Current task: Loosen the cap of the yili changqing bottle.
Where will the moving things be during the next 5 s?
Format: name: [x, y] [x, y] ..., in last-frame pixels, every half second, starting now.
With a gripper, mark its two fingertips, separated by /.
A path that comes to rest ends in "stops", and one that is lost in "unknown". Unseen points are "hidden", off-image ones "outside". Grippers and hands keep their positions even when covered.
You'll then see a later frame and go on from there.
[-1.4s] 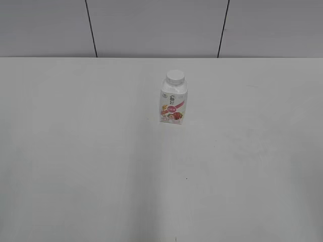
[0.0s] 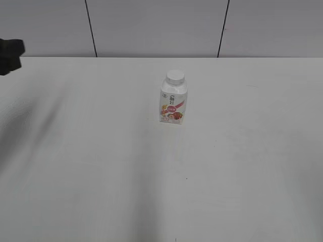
white yogurt bottle: [174, 100] [174, 100] [174, 100] [174, 100] [174, 100] [174, 100] [178, 103] [183, 107] [186, 109] [189, 110] [191, 112]
white bottle cap: [175, 77] [175, 77] [175, 77] [175, 77] [175, 77] [175, 77] [180, 79] [186, 83] [188, 85] [191, 87] [193, 88]
robot's left gripper: outside/[19, 43] [75, 83]/[87, 93] [98, 92]/[106, 103] [123, 90]/[126, 101] [148, 95]/[151, 108] [160, 96]/[163, 109] [168, 98]/[171, 112] [183, 104]/[185, 118] [187, 107]/[191, 120] [190, 109]/[193, 120] [191, 109]/[195, 120]

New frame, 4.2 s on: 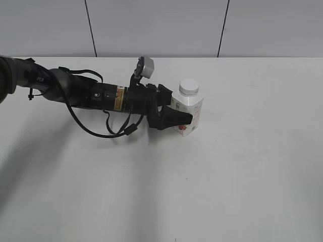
white yogurt bottle: [187, 109] [190, 111] [191, 113] [188, 119] [181, 126] [173, 129] [170, 132] [169, 134] stops
white bottle cap: [189, 86] [193, 87] [194, 89] [191, 94] [183, 101] [174, 103] [171, 107] stops
robot's left gripper: [188, 107]/[191, 120] [191, 109]/[194, 120] [192, 110]/[195, 121] [190, 116]/[192, 128] [181, 125]/[184, 137] [176, 126]/[178, 138] [172, 129]/[173, 143] [170, 130]/[170, 145] [170, 125]/[170, 141] [170, 125]/[170, 140] [170, 129]/[170, 144]

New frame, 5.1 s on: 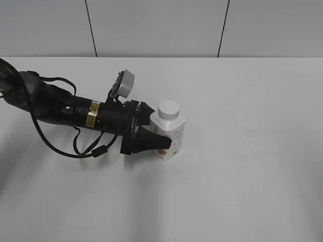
robot's right gripper: outside outside outside [252, 73]/[286, 85] [187, 81]/[218, 89] [162, 93]/[191, 98] [161, 101]/[189, 106] [162, 102]/[190, 106] [161, 103]/[189, 107] [161, 106]/[185, 109] [162, 106]/[184, 109]

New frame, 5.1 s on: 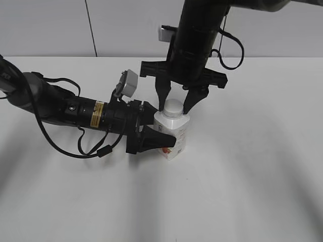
robot's right gripper: [161, 109]/[182, 112] [161, 107]/[181, 109] [162, 110]/[180, 107] [167, 113]/[176, 102] [171, 115]/[172, 101] [171, 115]/[171, 101] [171, 116]/[171, 101] [167, 113]/[172, 94] [164, 100]/[189, 91] [155, 99]/[183, 96] [158, 108]/[186, 105]

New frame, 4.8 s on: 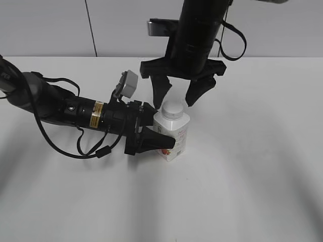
robot's right gripper: [158, 107]/[186, 104] [156, 112]/[185, 109] [160, 114]/[181, 112] [166, 116]/[180, 108] [174, 119]/[174, 105] [176, 119]/[173, 104] [176, 118]/[173, 103] [171, 119]/[168, 98] [172, 99]/[186, 82] [162, 91]/[192, 90] [157, 100]/[187, 102]

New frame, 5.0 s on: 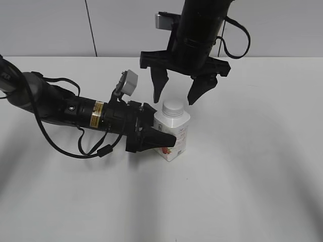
white bottle cap: [173, 105] [173, 105] [173, 105] [174, 105] [174, 105] [172, 106] [172, 107] [173, 98] [173, 87] [236, 71] [275, 113]
robot's right gripper: [157, 100]/[187, 102] [158, 100]/[189, 102] [157, 111]/[186, 112] [159, 112]/[184, 113] [162, 112]/[182, 112] [169, 117]/[178, 106] [174, 119]/[173, 105] [176, 117]/[173, 103] [176, 101]/[175, 86] [227, 78]/[239, 73] [265, 117]/[279, 116]

